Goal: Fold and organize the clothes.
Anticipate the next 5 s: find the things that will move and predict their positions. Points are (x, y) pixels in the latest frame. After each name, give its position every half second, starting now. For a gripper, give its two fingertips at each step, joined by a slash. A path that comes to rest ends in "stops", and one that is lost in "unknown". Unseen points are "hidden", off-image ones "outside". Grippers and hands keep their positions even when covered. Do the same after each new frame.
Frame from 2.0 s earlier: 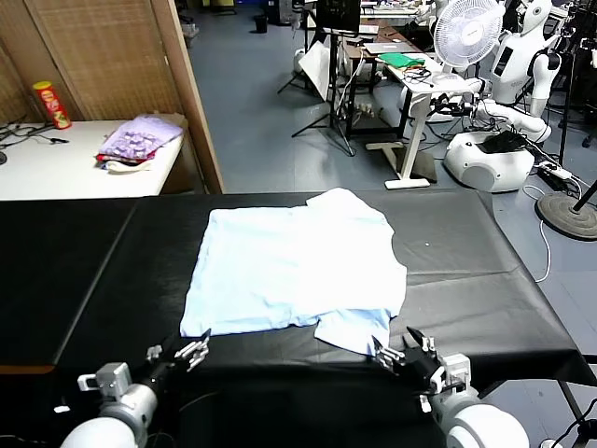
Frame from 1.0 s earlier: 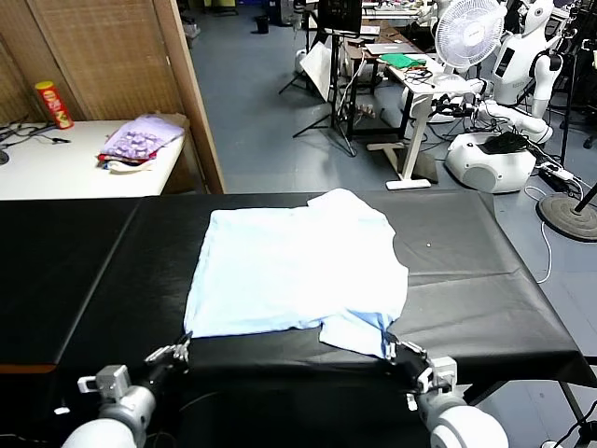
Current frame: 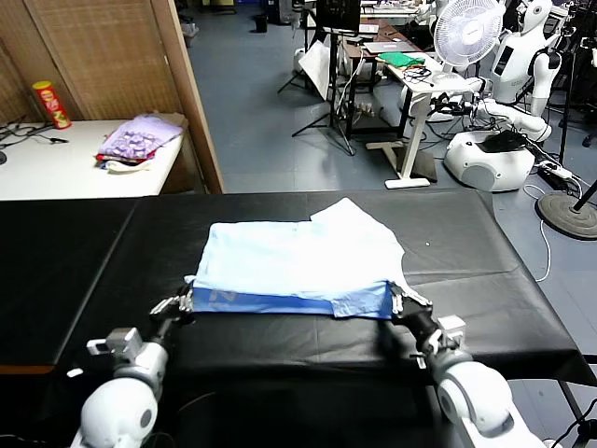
light blue T-shirt: (302, 264) (302, 261) (302, 261) (294, 273) (286, 284) (281, 292) (280, 293) (280, 293) (278, 293) (277, 297) (276, 301)
robot's left gripper: (193, 281)/(196, 281) (187, 282)/(200, 281) (183, 306)/(213, 304) (186, 314)/(189, 314) (155, 336)/(160, 336) (135, 307)/(174, 308) (176, 253)/(207, 250) (184, 249)/(211, 246) (196, 246)/(198, 245) (185, 242)/(187, 242) (176, 280)/(179, 280)
robot's right gripper: (381, 269)/(379, 270) (393, 272)/(373, 279) (416, 295)/(394, 300) (404, 307)/(402, 307) (402, 329)/(392, 330) (414, 269)/(379, 276) (377, 220)/(349, 226) (357, 229)/(332, 234) (341, 229)/(338, 230) (351, 227)/(349, 228) (359, 271)/(356, 271)

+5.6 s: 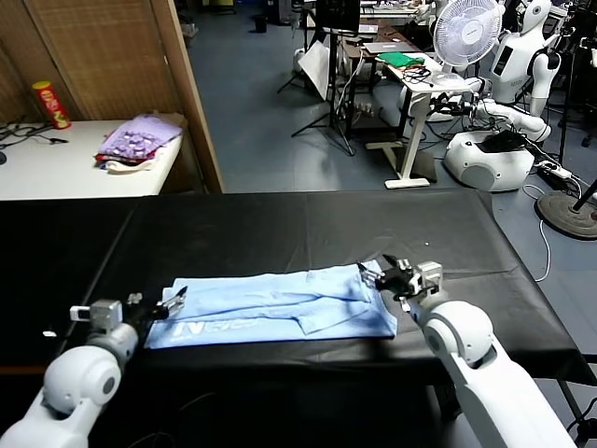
light blue T-shirt: (275, 306) (275, 305) (274, 304) (277, 302) (280, 301) (261, 301) (208, 301) (210, 301) (226, 300) (242, 299) (242, 299)
robot's left gripper: (157, 287)/(190, 287) (174, 284)/(193, 282) (166, 273)/(168, 273) (153, 292)/(184, 285) (175, 310)/(191, 306) (166, 308)/(169, 307) (94, 291)/(99, 291) (229, 284)/(232, 285) (261, 275)/(267, 275) (217, 279)/(247, 275) (182, 301)/(204, 287)
robot's right gripper: (389, 254)/(359, 261) (376, 266)/(363, 268) (363, 264)/(357, 264) (389, 253)/(357, 257) (389, 250)/(355, 254) (389, 251)/(355, 255) (387, 259)/(354, 262) (395, 264)/(361, 266) (388, 267)/(354, 271) (383, 270)/(350, 274) (382, 270)/(349, 275)

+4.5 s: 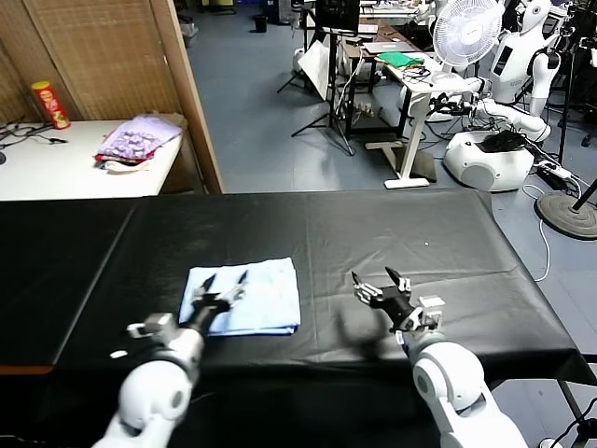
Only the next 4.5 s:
light blue T-shirt: (242, 299) (242, 299) (239, 298) (145, 287) (175, 282) (196, 283) (216, 286) (235, 289) (248, 287) (248, 287)
robot's left gripper: (217, 279)/(247, 275) (182, 301)/(204, 287) (187, 290)/(190, 289) (99, 267)/(104, 268) (175, 263)/(179, 264) (260, 268)/(273, 270) (235, 254)/(269, 260) (207, 262)/(243, 266) (186, 280)/(222, 280) (173, 316)/(211, 318)
robot's right gripper: (383, 270)/(350, 274) (382, 270)/(349, 275) (384, 271)/(351, 275) (387, 273)/(353, 278) (388, 278)/(354, 283) (363, 282)/(331, 289) (309, 290)/(282, 295) (282, 280)/(279, 280) (333, 262)/(311, 272) (395, 296)/(358, 306)

